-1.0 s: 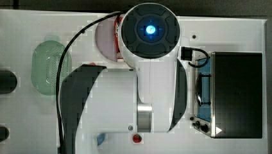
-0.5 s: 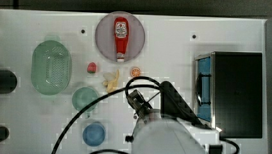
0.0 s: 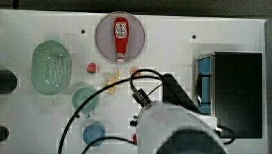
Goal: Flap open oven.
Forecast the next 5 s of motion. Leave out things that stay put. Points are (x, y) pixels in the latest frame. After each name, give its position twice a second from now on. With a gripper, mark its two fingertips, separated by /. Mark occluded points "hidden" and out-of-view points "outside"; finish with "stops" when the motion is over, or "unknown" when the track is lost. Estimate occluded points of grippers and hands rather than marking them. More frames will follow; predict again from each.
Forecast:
blue oven door with black handle: (204, 88) (204, 88) (204, 88) (204, 88) (204, 88) (204, 88) (204, 88) (202, 88) (192, 88) (185, 88) (180, 88)
gripper: (155, 115)/(147, 103) (158, 110)/(152, 102) (184, 107)/(176, 101) (214, 98)/(207, 95) (216, 97)/(208, 96) (209, 96)/(202, 95) (210, 95)/(203, 94) (206, 93)/(199, 93) (190, 89)/(183, 89) (173, 87)/(167, 87) (164, 92)/(159, 93)

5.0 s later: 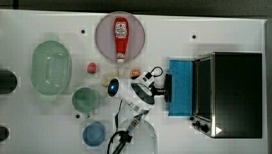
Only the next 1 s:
gripper: (165, 92)/(160, 92) (158, 90)/(153, 89) (150, 79)/(145, 75)

